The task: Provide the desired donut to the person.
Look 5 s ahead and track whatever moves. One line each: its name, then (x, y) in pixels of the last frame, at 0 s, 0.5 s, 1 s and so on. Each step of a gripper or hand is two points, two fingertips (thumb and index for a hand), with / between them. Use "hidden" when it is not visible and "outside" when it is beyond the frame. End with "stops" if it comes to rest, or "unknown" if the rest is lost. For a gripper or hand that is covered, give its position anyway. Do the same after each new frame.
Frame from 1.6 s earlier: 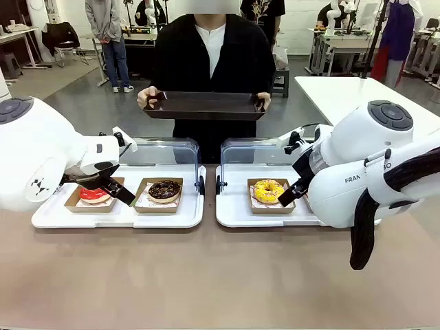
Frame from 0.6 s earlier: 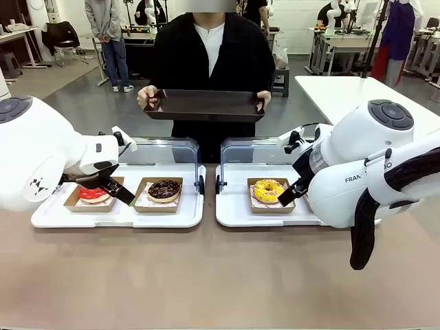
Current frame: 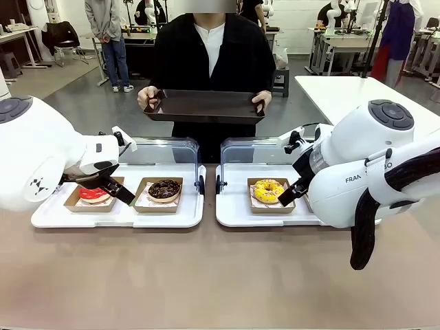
hand on the left: (151, 96)/(155, 101) (151, 95)/(155, 101) (151, 95)/(155, 101) (151, 95)/(155, 100) (151, 95)/(156, 100) (152, 95)/(157, 100) (152, 96)/(157, 100) (152, 95)/(156, 100) (151, 93)/(150, 101) (132, 93)/(127, 103) (101, 100)/(93, 115)
hand on the right: (253, 100)/(258, 110) (254, 99)/(258, 110) (255, 99)/(258, 109) (256, 98)/(258, 109) (259, 99)/(258, 110) stops
robot's left gripper: (132, 203)/(110, 188) (118, 173)/(98, 157) (70, 135)/(54, 120) (70, 136)/(54, 121) (39, 96)/(41, 84) (31, 94)/(50, 83) (12, 96)/(35, 86) outside/(21, 79) stops
robot's right gripper: (305, 187)/(282, 203) (321, 154)/(298, 169) (392, 115)/(370, 129) (392, 116)/(370, 130) (426, 51)/(422, 56) (421, 52)/outside (421, 82)/outside (439, 69)/outside (439, 80)/outside stops

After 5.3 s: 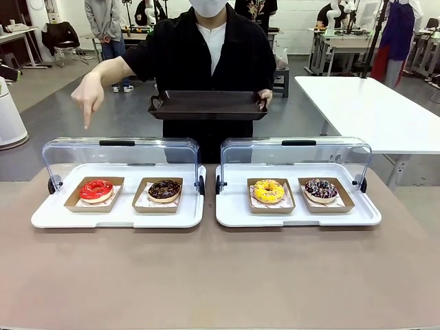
hand on the left: (95, 110)/(86, 129) (96, 110)/(89, 129) (98, 109)/(91, 127) (99, 108)/(93, 124) (102, 107)/(97, 125) (107, 108)/(101, 127) (107, 109)/(102, 128) (109, 109)/(103, 127) (107, 110)/(101, 130) stops
robot's left gripper: outside/(18, 77) outside/(18, 77) (12, 112)/(38, 100) (52, 155)/(73, 136) (59, 194)/(77, 172) (58, 197)/(77, 175) (58, 201)/(77, 179) (58, 217)/(76, 193) (58, 219)/(76, 196) (61, 217)/(77, 195) (69, 215)/(74, 207)

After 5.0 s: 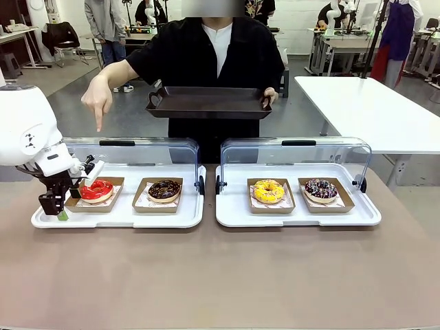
red glazed donut in cardboard box: (95, 194) (95, 194) (94, 195) (92, 195) (75, 181) (60, 161) (64, 139) (67, 138) (67, 138) (77, 125) (117, 94)
dark serving tray with handles: (209, 103) (208, 103) (208, 102) (208, 102) (208, 103) (208, 104) (207, 108) (206, 116) (202, 129) stops
hand on the left: (106, 112)/(98, 131) (105, 111)/(98, 131) (105, 111)/(98, 130) (104, 110)/(97, 129) (110, 104)/(103, 117) (124, 98)/(118, 106) (149, 97)/(152, 109) (135, 109)/(144, 118) (131, 114)/(136, 131) (131, 117)/(135, 133) (129, 117)/(134, 133)
hand on the right: (265, 95)/(264, 106) (265, 94)/(263, 105) (265, 94)/(263, 105) (265, 94)/(263, 105) (265, 95)/(264, 106) (265, 95)/(264, 107) (266, 99)/(264, 112) (271, 107)/(268, 120) (274, 118)/(272, 133) stops
robot's left gripper: (69, 215)/(74, 207) (69, 218)/(76, 208) (73, 213)/(73, 212) (69, 208)/(69, 208) (38, 187)/(38, 187) (18, 174)/(18, 173) (26, 150)/(26, 150) (28, 149)/(28, 149) (28, 149)/(28, 149) (40, 135)/(40, 135) (85, 97)/(85, 97)

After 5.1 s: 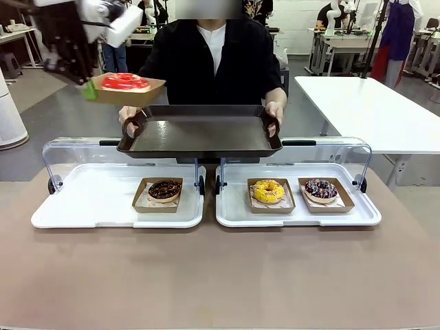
red glazed donut in cardboard box: (125, 88) (159, 102) (166, 113) (167, 113) (168, 113) (167, 118) (168, 120) (167, 122) (165, 122) stops
hand on the left: (129, 117)/(134, 133) (128, 115)/(134, 132) (128, 114)/(133, 130) (128, 113)/(133, 129) (128, 113)/(133, 127) (127, 112)/(132, 126) (128, 113)/(133, 129) (126, 113)/(131, 129) (125, 113)/(130, 129) stops
hand on the right: (272, 115)/(270, 135) (272, 113)/(271, 133) (272, 113)/(270, 131) (272, 111)/(270, 129) (272, 110)/(270, 128) (272, 109)/(269, 127) (272, 110)/(269, 129) (271, 110)/(268, 129) (269, 110)/(267, 129) stops
robot's left gripper: (97, 97)/(97, 96) (137, 110)/(137, 109) (145, 119)/(145, 119) (147, 119)/(147, 119) (146, 120)/(147, 119) (146, 126)/(146, 125) (143, 134)/(152, 121) (143, 134)/(153, 120) (140, 132)/(152, 116) (110, 130)/(133, 112) (79, 154)/(108, 133)

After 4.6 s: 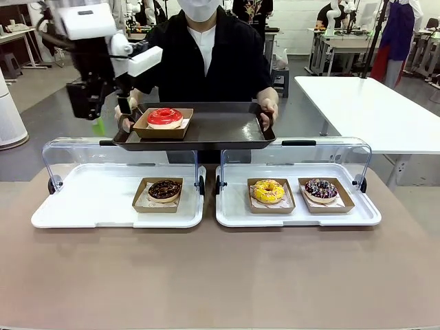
red glazed donut in cardboard box: (164, 122) (163, 121) (162, 119) (167, 113) (172, 106) (176, 104) (180, 102) (186, 102) (188, 102) stops
dark serving tray with handles: (195, 126) (194, 125) (193, 123) (196, 117) (201, 109) (205, 108) (208, 106) (212, 106) stops
hand on the left: (124, 111)/(129, 129) (125, 109)/(128, 127) (125, 106)/(127, 125) (130, 101)/(132, 119) (137, 94)/(138, 111) (141, 92)/(143, 109) (145, 91)/(147, 107) (151, 92)/(156, 106) (154, 93)/(159, 106) (153, 90)/(158, 102) (147, 84)/(151, 96)
hand on the right: (267, 109)/(265, 129) (266, 108)/(264, 128) (266, 107)/(263, 127) (266, 102)/(268, 119) (267, 95)/(274, 111) (268, 91)/(273, 110) (270, 88)/(271, 109) (267, 91)/(269, 109) (264, 94)/(266, 110) stops
robot's left gripper: (102, 134)/(127, 115) (76, 158)/(105, 137) (74, 160)/(103, 140) (74, 160)/(103, 139) (74, 160)/(103, 139) (48, 138)/(72, 117) outside/(11, 108) outside outside stops

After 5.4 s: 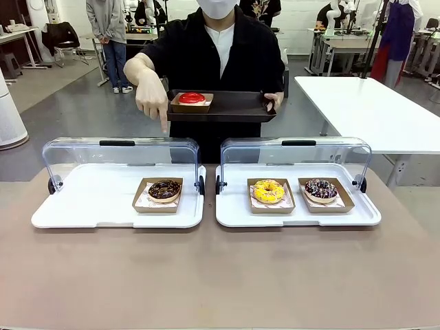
robot's left gripper: outside outside outside outside/(0, 89) (43, 148)/(66, 124) (81, 190)/(99, 164) (104, 206)/(118, 182) (109, 200)/(122, 178) (109, 200)/(123, 179) (121, 210)/(134, 188) (135, 213)/(145, 192)

